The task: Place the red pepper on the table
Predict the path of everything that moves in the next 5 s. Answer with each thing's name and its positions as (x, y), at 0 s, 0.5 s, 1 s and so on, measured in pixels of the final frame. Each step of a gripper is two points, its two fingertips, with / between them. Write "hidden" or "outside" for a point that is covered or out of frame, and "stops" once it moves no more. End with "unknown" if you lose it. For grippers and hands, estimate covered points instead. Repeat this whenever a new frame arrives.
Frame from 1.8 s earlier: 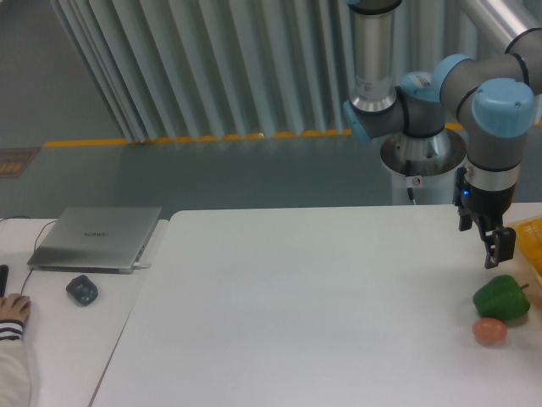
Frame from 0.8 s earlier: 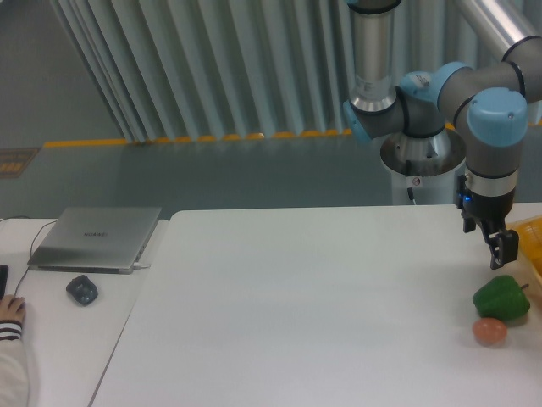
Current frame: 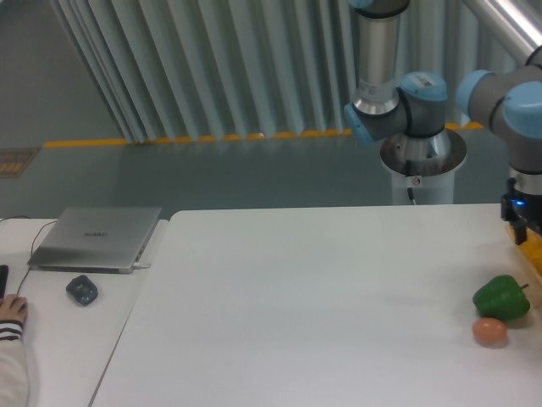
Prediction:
gripper: outside/(527, 240) outside outside outside outside outside stops

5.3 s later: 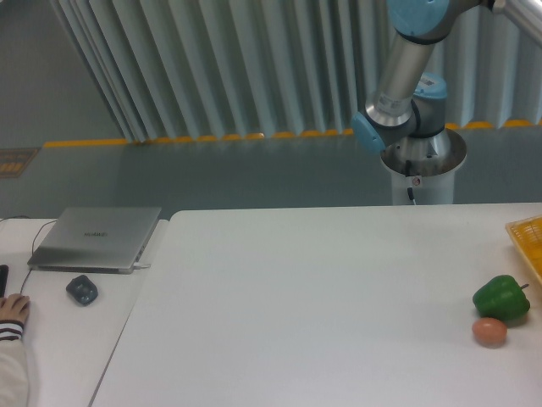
red pepper: hidden hidden hidden hidden hidden hidden hidden hidden hidden (517, 265) (492, 277)
gripper: outside outside outside outside outside outside outside outside outside (533, 278)/(498, 263) (488, 292)/(455, 278)

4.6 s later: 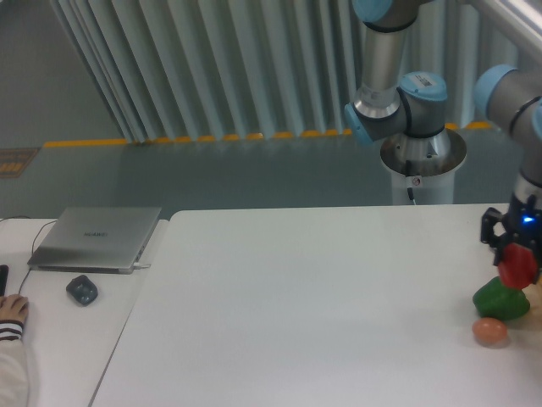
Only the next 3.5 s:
red pepper: (517, 265) (489, 279) (461, 293) (433, 306) (432, 311) stops
gripper: (527, 279)/(493, 264) (483, 295)/(450, 282) (446, 313)/(416, 298) (448, 317)/(419, 303) (443, 319)/(413, 304) (450, 322)/(409, 303) (451, 322)/(407, 300) (465, 293)/(441, 259)

